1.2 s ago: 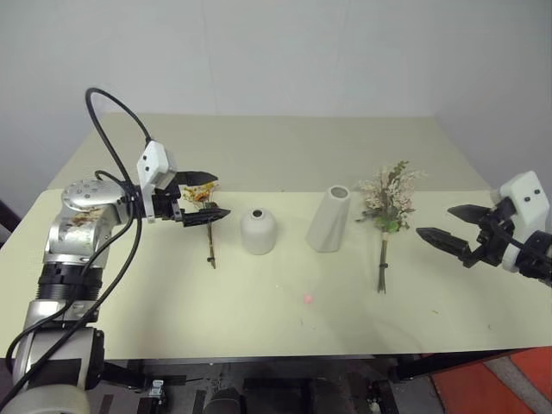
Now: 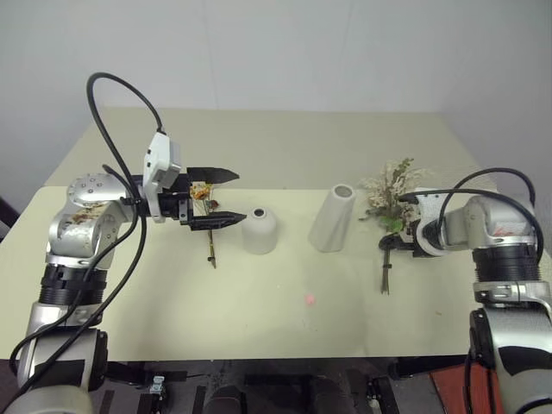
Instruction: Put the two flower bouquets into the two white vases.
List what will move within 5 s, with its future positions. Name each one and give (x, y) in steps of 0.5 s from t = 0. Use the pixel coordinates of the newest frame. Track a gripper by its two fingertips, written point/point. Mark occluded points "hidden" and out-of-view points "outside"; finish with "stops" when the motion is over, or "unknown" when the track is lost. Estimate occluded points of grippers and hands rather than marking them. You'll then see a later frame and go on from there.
large cream and pink bouquet: (390, 210) (387, 206) (422, 91) (395, 59) (375, 59) (370, 61) (365, 66) (360, 75) (353, 93) (345, 113) (342, 128)
left gripper: (240, 177)/(247, 216) (239, 178)/(246, 218) (234, 181)/(243, 217) (233, 179)/(242, 212) (231, 176)/(240, 211) (228, 169)/(238, 202) (228, 164)/(239, 198) (227, 161)/(238, 195) (225, 160)/(236, 194) (218, 172)/(232, 199) (204, 204)/(224, 215)
right gripper: (399, 237)/(381, 245) (397, 233)/(387, 236) (400, 144)/(390, 146) (371, 107)/(360, 110) (352, 106)/(342, 108) (347, 112)/(337, 115) (344, 118)/(333, 121) (341, 129)/(331, 131) (336, 146)/(326, 149) (340, 165)/(326, 174) (363, 181)/(341, 209)

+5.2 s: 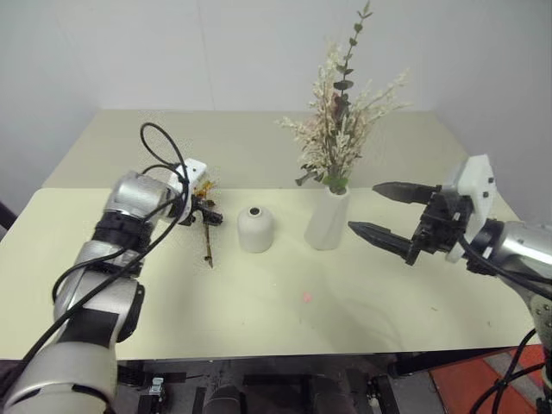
small yellow and orange bouquet: (204, 217) (198, 201) (199, 159) (235, 85) (276, 110) (278, 119) (279, 134) (279, 135) (279, 136) (279, 138) (268, 176)
left gripper: (198, 216)/(221, 221) (193, 204)/(208, 207) (191, 168)/(199, 172) (237, 120)/(243, 122) (273, 142)/(278, 145) (273, 145)/(278, 148) (273, 154)/(279, 156) (273, 155)/(278, 158) (273, 156)/(278, 159) (273, 158)/(279, 161) (258, 177)/(267, 192)
right gripper: (372, 188)/(348, 223) (373, 196)/(351, 235) (376, 199)/(354, 237) (388, 204)/(365, 236) (398, 203)/(373, 233) (400, 205)/(373, 235) (402, 205)/(373, 234) (400, 206)/(372, 235) (398, 207)/(370, 236) stops

